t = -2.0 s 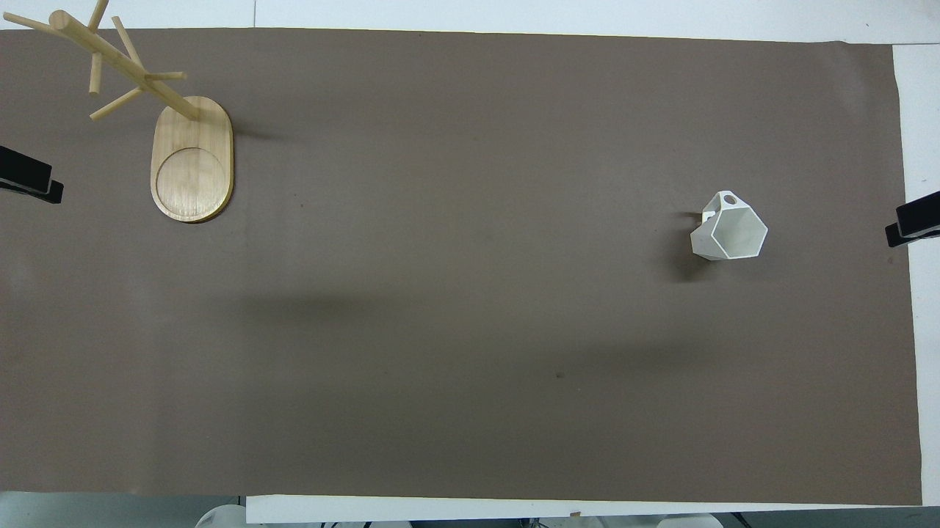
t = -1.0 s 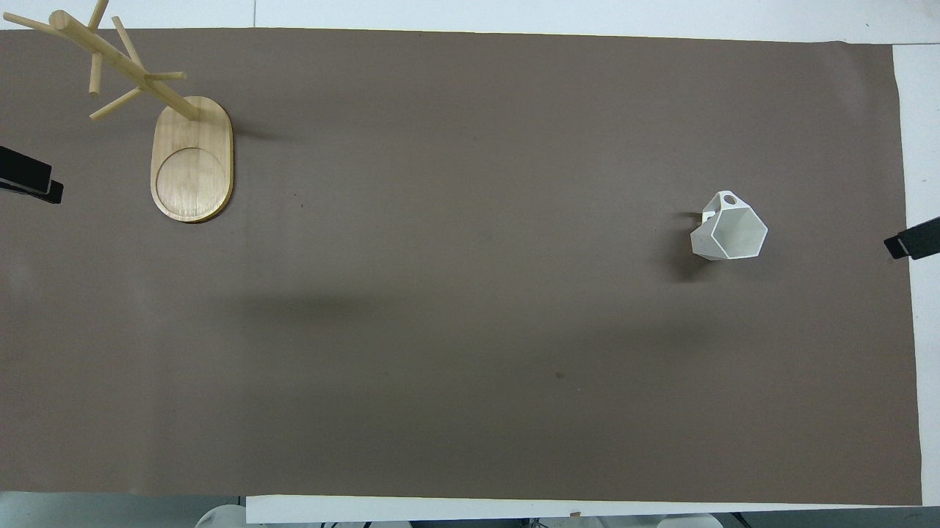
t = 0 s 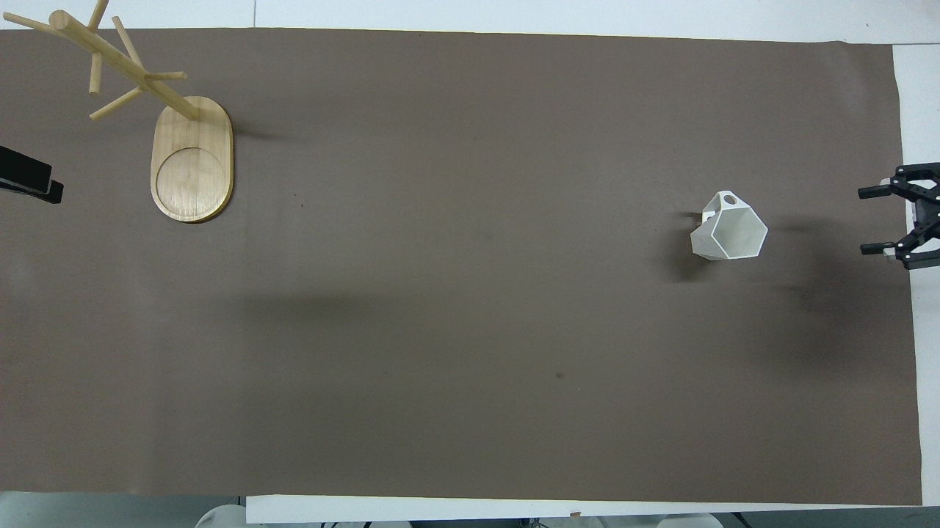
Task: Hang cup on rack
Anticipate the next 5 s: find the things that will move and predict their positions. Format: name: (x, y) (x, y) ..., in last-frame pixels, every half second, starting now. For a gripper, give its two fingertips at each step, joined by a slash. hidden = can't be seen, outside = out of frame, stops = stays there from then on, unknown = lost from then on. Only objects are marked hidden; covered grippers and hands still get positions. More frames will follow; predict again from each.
white faceted cup: (728, 227) (728, 227) (728, 227) (728, 227) (728, 227) (720, 224) (688, 190) (502, 137) (428, 148) (399, 157) (392, 161)
robot's left gripper: (49, 192)/outside (49, 192)/outside (49, 192)/outside (49, 192)/outside (50, 192)/outside (53, 192)/outside (50, 193)/outside (123, 186)/(38, 197) (300, 180)/(223, 206) (361, 164)/(296, 197) (377, 156)/(325, 189)
robot's right gripper: (858, 195)/(861, 247) (786, 204)/(792, 256) (743, 213)/(750, 264) (726, 213)/(733, 264) (709, 215)/(716, 266) (692, 218)/(700, 264) (648, 177)/(654, 221) (487, 131)/(486, 178) (410, 147)/(405, 195) (389, 150)/(383, 199) (383, 155)/(378, 205)

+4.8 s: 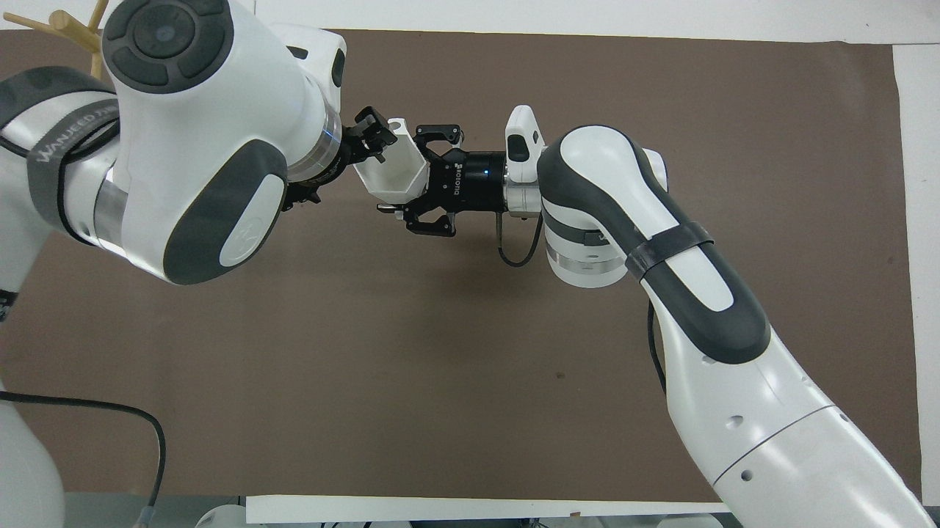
white faceted cup: (391, 161) (396, 160) (402, 157) (408, 145) (412, 111) (350, 85) (292, 102) (257, 111) (220, 105) (205, 101) (189, 100)
robot's left gripper: (373, 154)/(314, 191) (383, 179)/(367, 189) (376, 179)/(373, 181) (383, 171)/(380, 173) (400, 135)/(397, 137) (330, 100)/(328, 102) (278, 137)/(277, 139) (243, 137)/(242, 139) (202, 132)/(201, 134) (189, 128)/(188, 131) (173, 120)/(172, 124)
robot's right gripper: (383, 155)/(377, 205) (384, 154)/(379, 204) (391, 149)/(384, 200) (449, 126)/(443, 189) (623, 131)/(623, 191) (741, 139)/(735, 198) (814, 120)/(789, 175) (936, 167)/(878, 201) outside/(918, 237) outside/(938, 234) outside/(923, 247)

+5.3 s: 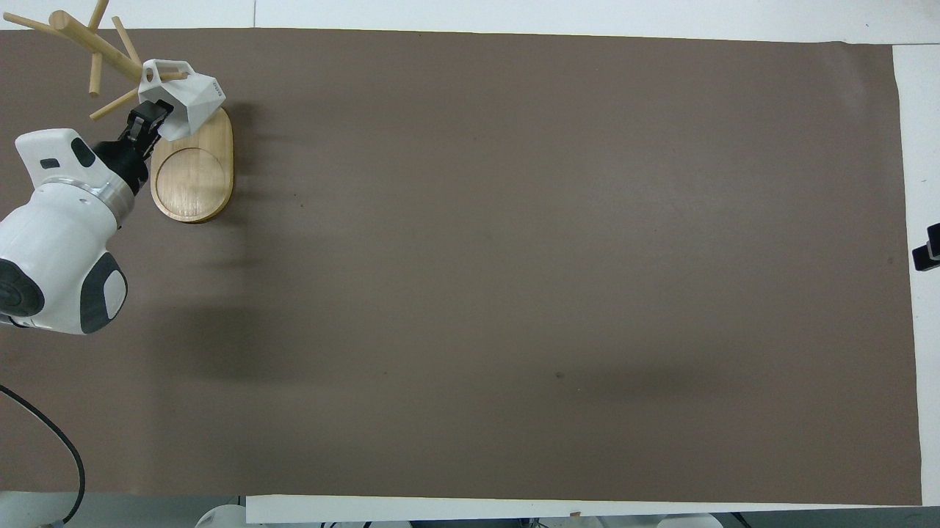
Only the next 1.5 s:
robot's left gripper: (161, 104)/(153, 126) (141, 114)/(118, 160) (84, 141)/(33, 184) (82, 183)/(3, 210)
robot's right gripper: outside/(922, 260) outside/(900, 263) stops

